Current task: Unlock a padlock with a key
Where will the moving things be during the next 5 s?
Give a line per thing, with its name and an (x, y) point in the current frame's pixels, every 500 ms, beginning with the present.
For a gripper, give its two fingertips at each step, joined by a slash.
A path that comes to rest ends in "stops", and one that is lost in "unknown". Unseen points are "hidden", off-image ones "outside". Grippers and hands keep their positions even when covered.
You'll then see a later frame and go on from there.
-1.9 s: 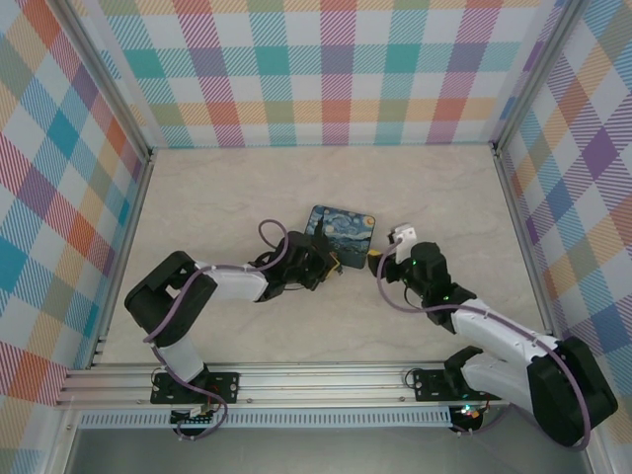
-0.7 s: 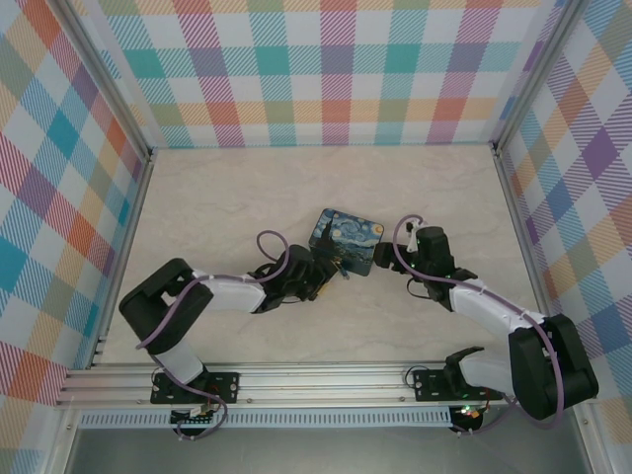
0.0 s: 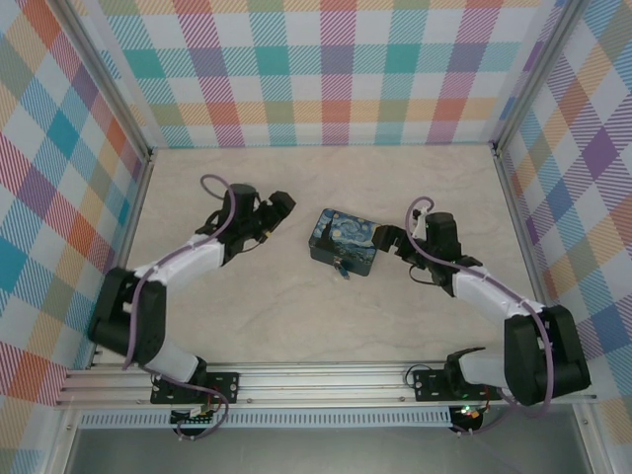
Starry Night tin box: (346, 242) (346, 242) (339, 244) (332, 245) stops
robot's left gripper: (276, 221)/(294, 204) (315, 221)/(331, 210) (309, 234)/(325, 223) (289, 254)/(305, 241) (262, 239)/(284, 226) (292, 214)/(312, 202) (315, 218)/(334, 206) (317, 222)/(336, 209) (317, 222)/(336, 209) (315, 225)/(334, 212) (316, 231)/(336, 218)
robot's right gripper: (377, 232)/(402, 241) (363, 228)/(386, 241) (352, 222)/(373, 235) (341, 212)/(363, 221) (368, 220)/(392, 220) (348, 273)/(366, 267) (343, 275)/(357, 268) (342, 274)/(352, 269) (344, 273)/(348, 271) (347, 273)/(349, 272) (351, 273)/(353, 273)

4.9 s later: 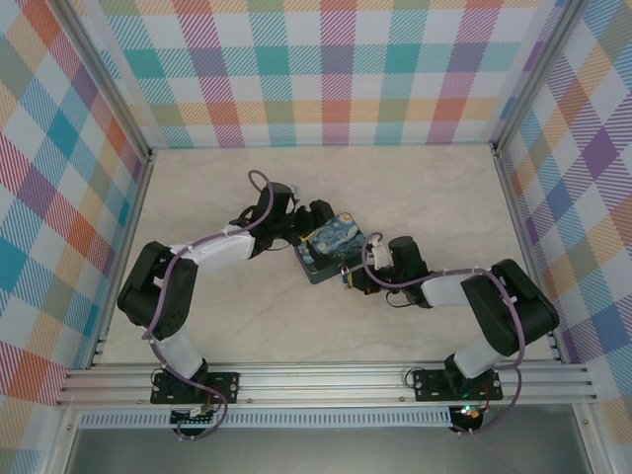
Starry Night tin box: (331, 248) (329, 249) (329, 248) (328, 246) (328, 245) (328, 245) (323, 245) (313, 242) (309, 241) stops
small blue padlock with key: (346, 277) (348, 275) (349, 270) (350, 263) (351, 259) (352, 255) (368, 248) (366, 272) (355, 289) (345, 301) (345, 302)
robot's left gripper: (316, 229)/(336, 216) (314, 238)/(334, 225) (315, 239)/(335, 226) (317, 239)/(337, 226) (316, 239)/(336, 226) (316, 239)/(336, 226) (311, 238)/(331, 225) (297, 226)/(317, 211) (263, 210)/(288, 196) (218, 220)/(247, 205) (210, 221)/(240, 205)
robot's right gripper: (350, 274)/(352, 273) (353, 272)/(354, 272) (354, 266)/(355, 266) (355, 259)/(356, 260) (354, 255)/(355, 256) (355, 254)/(357, 255) (373, 243)/(375, 244) (371, 269)/(374, 270) (353, 293)/(355, 293) (348, 298)/(351, 299) (346, 299)/(349, 299)

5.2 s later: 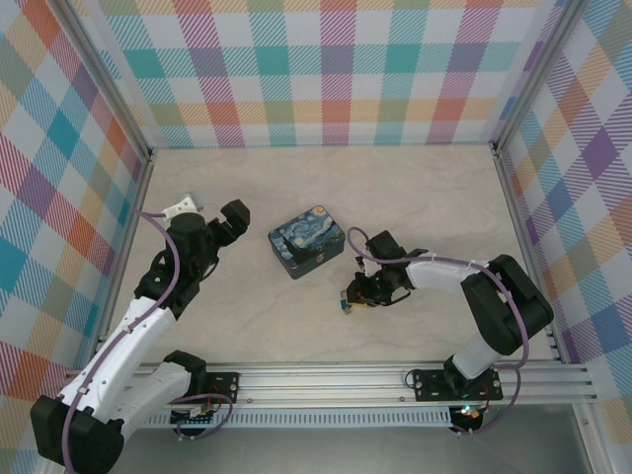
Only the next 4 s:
robot's left gripper: (210, 221)/(240, 205) (209, 221)/(239, 205) (211, 223)/(241, 207) (208, 225)/(238, 209) (199, 229)/(231, 213) (187, 226)/(224, 215) (178, 233)/(214, 225) (195, 232)/(230, 230) (201, 234)/(235, 233)
robot's right gripper: (347, 299)/(352, 299) (351, 291)/(360, 292) (372, 253)/(388, 256) (401, 233)/(432, 239) (425, 234)/(462, 237) (422, 235)/(456, 236) (420, 223)/(453, 223) stops

